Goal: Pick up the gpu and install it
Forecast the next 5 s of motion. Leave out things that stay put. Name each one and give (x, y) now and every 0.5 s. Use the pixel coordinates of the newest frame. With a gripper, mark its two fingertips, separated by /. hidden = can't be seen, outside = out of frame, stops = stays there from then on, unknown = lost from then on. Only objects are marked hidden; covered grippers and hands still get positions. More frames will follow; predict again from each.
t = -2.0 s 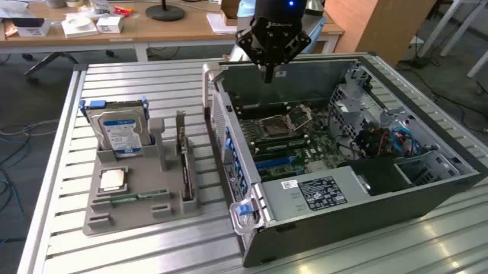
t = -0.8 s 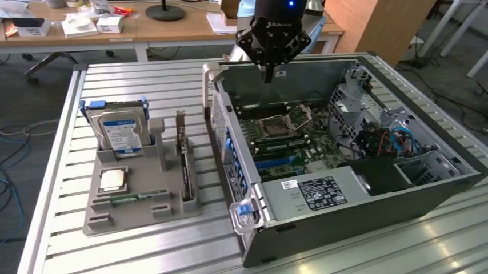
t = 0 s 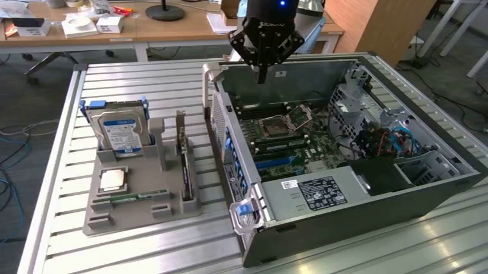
black two-finger gripper: (258, 83)/(262, 83) (248, 84)/(252, 84) (238, 84)/(242, 84) (227, 85)/(230, 85) (213, 87)/(218, 87) (200, 88)/(204, 88) (189, 89)/(193, 89) (178, 89)/(183, 89) (177, 91)/(182, 91) (177, 93)/(181, 93) (176, 95)/(181, 95)

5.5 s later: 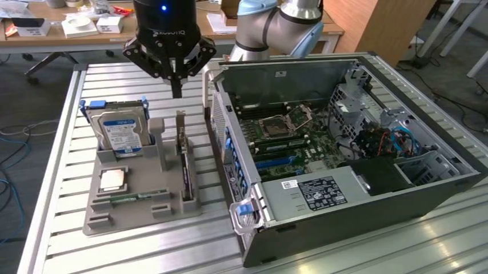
black two-finger gripper: (175, 97)/(180, 97) (175, 100)/(180, 100) (176, 104)/(181, 104) (176, 107)/(181, 107) (176, 109)/(182, 109) (177, 110)/(182, 110) (177, 112)/(182, 112) (177, 113)/(182, 113) (176, 113)/(183, 112) (169, 113)/(189, 112) (163, 112)/(194, 110)

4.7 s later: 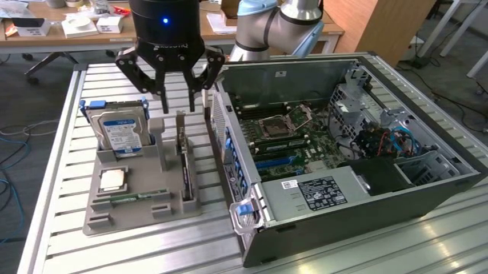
black two-finger gripper: (166, 113)/(191, 111) (161, 112)/(196, 110) (157, 112)/(201, 109) (157, 112)/(201, 109) (157, 112)/(201, 110) (157, 114)/(201, 111) (158, 116)/(201, 113) (158, 118)/(201, 115) stops

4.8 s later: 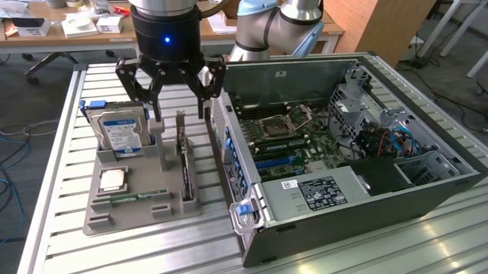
black two-finger gripper: (159, 121)/(201, 118) (159, 122)/(201, 119) (159, 122)/(201, 119) (159, 123)/(201, 119) (159, 124)/(201, 121) (159, 125)/(201, 122) (160, 127)/(201, 124) (160, 129)/(201, 126) (161, 131)/(201, 127) stops

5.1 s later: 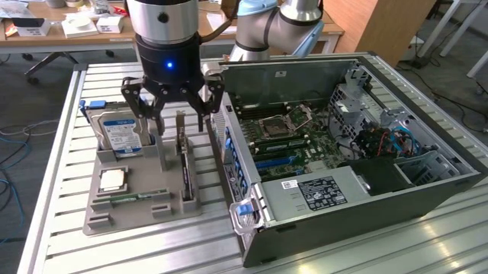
black two-finger gripper: (161, 135)/(201, 132) (161, 136)/(201, 133) (161, 137)/(201, 134) (161, 138)/(201, 135) (162, 139)/(201, 136) (162, 140)/(201, 137) (162, 141)/(201, 138) stops

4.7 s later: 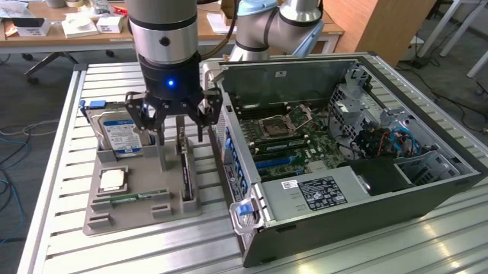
black two-finger gripper: (162, 145)/(201, 142) (162, 146)/(201, 142) (162, 146)/(200, 143) (162, 147)/(200, 144) (162, 148)/(200, 145) (162, 149)/(200, 146) (163, 150)/(200, 147) (163, 151)/(200, 148) stops

